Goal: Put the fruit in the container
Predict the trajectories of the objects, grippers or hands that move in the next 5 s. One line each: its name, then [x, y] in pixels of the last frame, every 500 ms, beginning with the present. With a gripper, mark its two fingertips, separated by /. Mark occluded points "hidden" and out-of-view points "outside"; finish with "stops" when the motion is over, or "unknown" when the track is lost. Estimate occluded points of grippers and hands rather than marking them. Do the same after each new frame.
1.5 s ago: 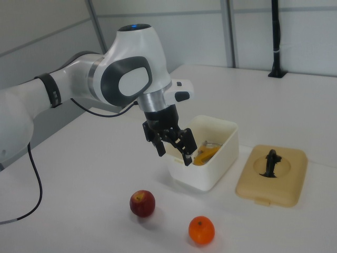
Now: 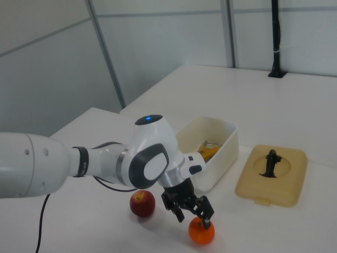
orange: [202, 230] [204, 215] [204, 200] [202, 184] [201, 169] [201, 166] stops
red apple: [143, 203] [143, 203] [143, 203] [143, 203] [143, 203] [143, 204] [143, 204] [143, 205] [143, 204] [150, 185] [166, 143]
gripper: [208, 226]/[183, 220] [215, 232]/[196, 227] [206, 174]/[188, 165] [199, 150]/[187, 138] [202, 152]/[191, 137] [178, 157]/[163, 147] [158, 186]/[141, 178] [156, 200]/[139, 195] [151, 212]/[134, 207] [157, 191]/[142, 186] [172, 146]/[159, 136]

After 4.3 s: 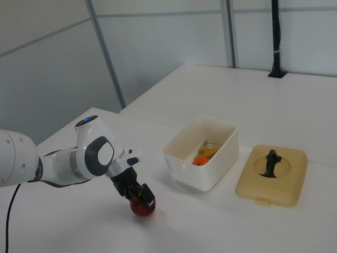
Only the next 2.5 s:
red apple: [143, 203] [159, 161] [172, 142] [181, 155] [184, 160] [184, 160]
gripper: [152, 209]/[136, 205] [164, 157]/[150, 149] [187, 147]/[176, 135] [190, 149]/[177, 137] [176, 158]/[155, 151] [181, 161]/[156, 156]

